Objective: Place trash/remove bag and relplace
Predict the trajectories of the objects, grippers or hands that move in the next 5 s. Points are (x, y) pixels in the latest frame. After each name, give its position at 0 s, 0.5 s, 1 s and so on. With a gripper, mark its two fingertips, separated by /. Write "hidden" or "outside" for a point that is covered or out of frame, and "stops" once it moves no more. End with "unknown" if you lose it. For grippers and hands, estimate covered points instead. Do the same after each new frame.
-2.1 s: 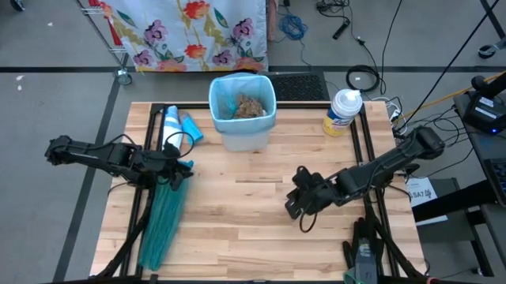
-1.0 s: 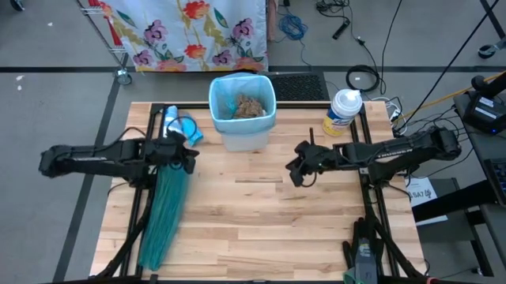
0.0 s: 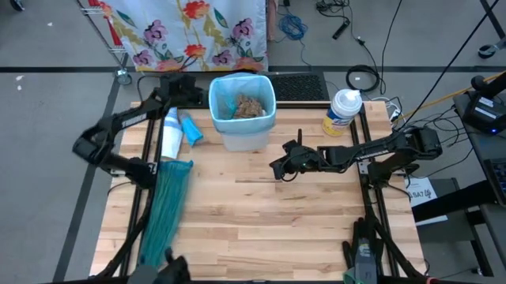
white plastic trash bin: (243, 112) (256, 119) (264, 129) (272, 140) stops
light blue trash bag: (243, 105) (256, 112) (264, 124) (272, 136) stops
robot's left gripper: (214, 95)/(214, 95) (228, 105)/(228, 105) (236, 134)/(236, 134) (244, 165)/(244, 165) (243, 171)/(243, 171) (227, 157)/(227, 157) (219, 151)/(219, 151) stops
robot's right gripper: (270, 164)/(270, 164) (277, 163)/(277, 163) (297, 156)/(297, 156) (315, 155)/(315, 155) (317, 154)/(317, 154) (315, 171)/(315, 171) (307, 177)/(307, 177) (304, 162)/(306, 162) (300, 154)/(304, 154) (299, 153)/(302, 153) (299, 152)/(300, 152)

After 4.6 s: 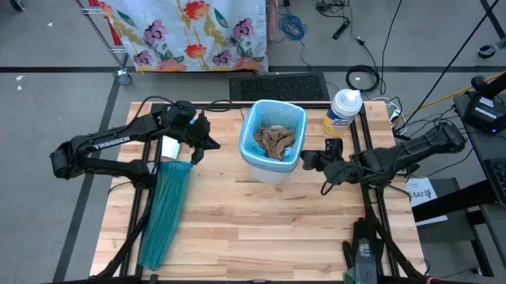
white plastic trash bin: (273, 141) (273, 141) (276, 143) (285, 150) (282, 144) (280, 138) stops
light blue trash bag: (273, 136) (275, 136) (278, 138) (287, 145) (285, 138) (282, 131) stops
robot's right gripper: (298, 151)/(302, 151) (301, 151)/(301, 151) (309, 142)/(309, 142) (303, 160)/(303, 160) (303, 142)/(303, 142) (303, 129)/(305, 129) (315, 140)/(318, 139) (313, 153)/(316, 151) (310, 152)/(313, 150) (309, 149)/(310, 149) (310, 162)/(310, 162)

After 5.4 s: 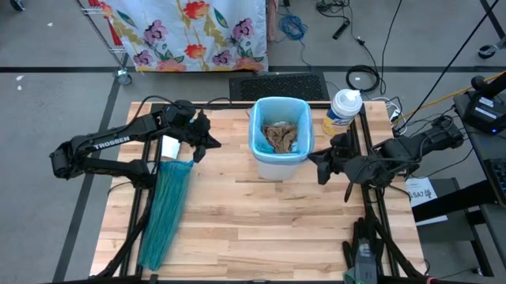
robot's right gripper: (308, 156)/(308, 156) (315, 151)/(315, 151) (318, 150)/(319, 150) (315, 151)/(317, 149) (311, 151)/(314, 149) (311, 154)/(315, 153) (315, 155)/(318, 154) (313, 155)/(317, 154) (314, 154)/(323, 154) (308, 154)/(316, 153) (310, 152)/(314, 151)

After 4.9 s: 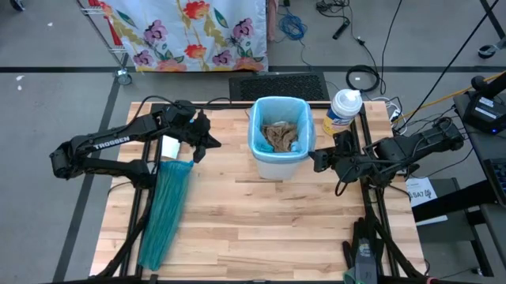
robot's left gripper: (220, 146)/(220, 146) (220, 146)/(220, 146) (220, 146)/(220, 146) (220, 146)/(220, 146) (222, 144)/(222, 144) (221, 144)/(221, 144) (222, 144)/(222, 144) (227, 136)/(227, 137) (233, 124)/(234, 127) (261, 121)/(261, 124) (274, 132)/(274, 136)
robot's right gripper: (309, 152)/(314, 151) (310, 153)/(310, 153) (312, 153)/(312, 153) (303, 142)/(303, 142) (291, 115)/(291, 115) (275, 113)/(275, 113) (276, 118)/(276, 118) (278, 125)/(278, 125) (285, 120)/(285, 120) stops

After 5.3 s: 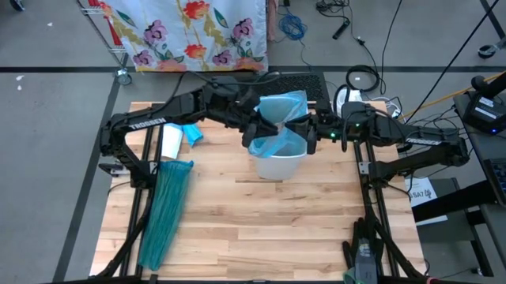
robot's left gripper: (276, 129)/(277, 133) (284, 131)/(284, 132) stops
robot's right gripper: (285, 123)/(285, 123) (289, 123)/(289, 123) (289, 126)/(289, 126) (295, 127)/(295, 127) (295, 129)/(295, 129) (294, 127)/(294, 127) (293, 127)/(293, 127) (293, 127)/(293, 127) (294, 130)/(294, 130) (294, 130)/(294, 130) (291, 127)/(291, 127)

